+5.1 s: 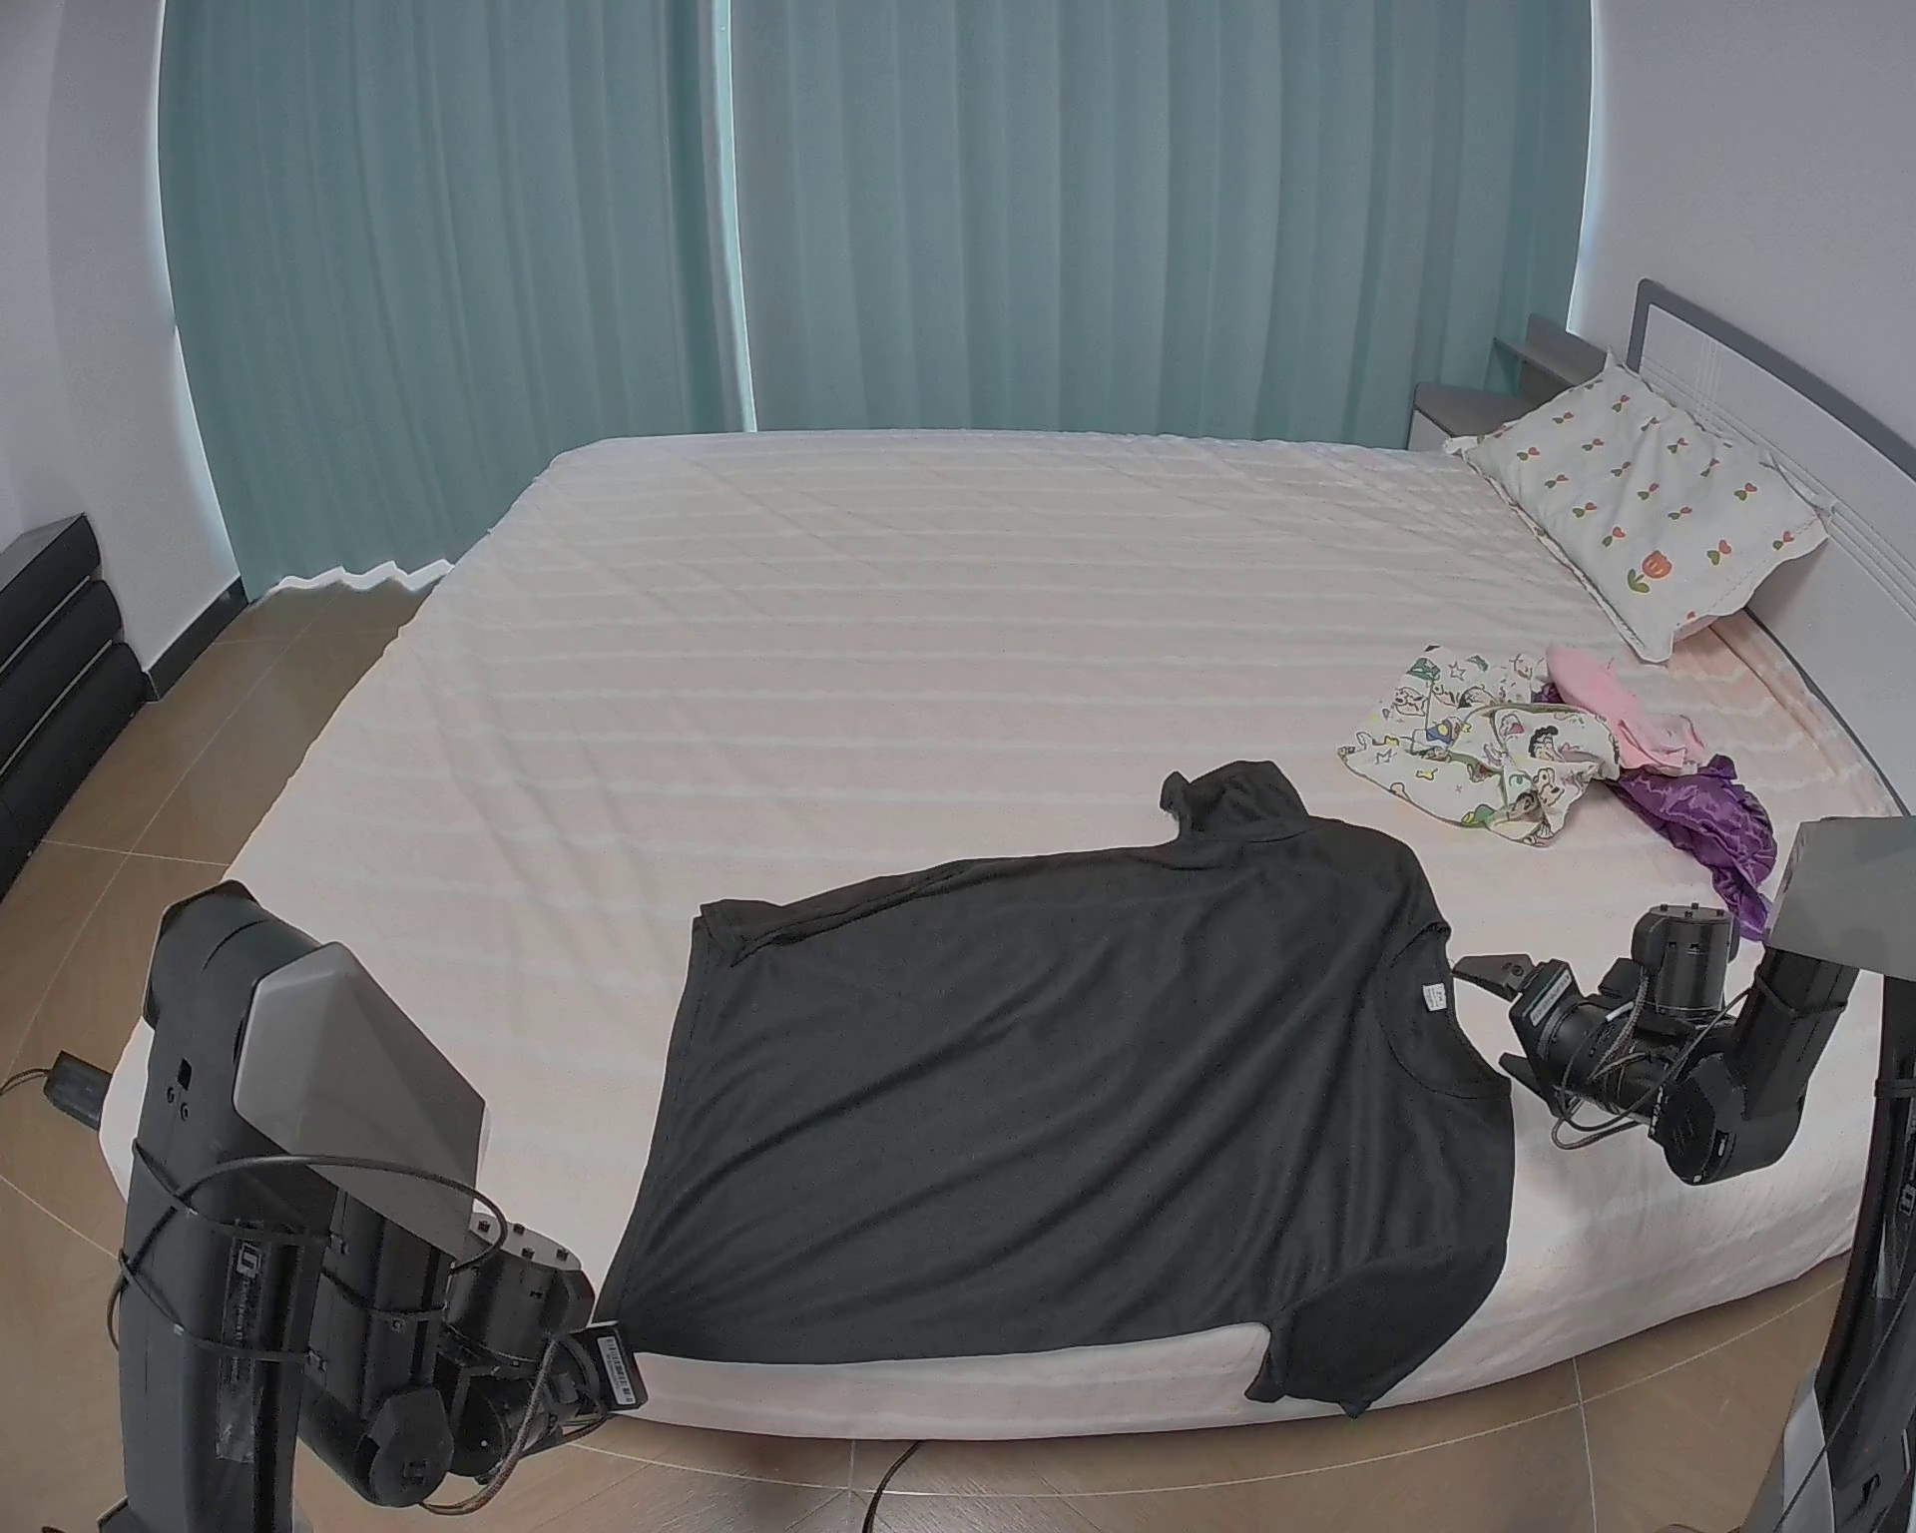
black T-shirt: (1084, 1090) (1087, 1090) (1087, 1090) (1088, 1115) (1095, 1191) (1100, 1249) (1089, 1263) (1067, 1267) (1045, 1271) stops
robot's left gripper: (586, 1345)/(594, 1344) (565, 1357)/(595, 1355) (538, 1292)/(665, 1262) (591, 1227)/(690, 1155) (585, 1209)/(681, 1133) (594, 1213)/(688, 1134) (599, 1214)/(689, 1131) (602, 1212)/(691, 1128) (586, 1156)/(671, 1063) (597, 1140)/(684, 1050) (609, 1156)/(703, 1077)

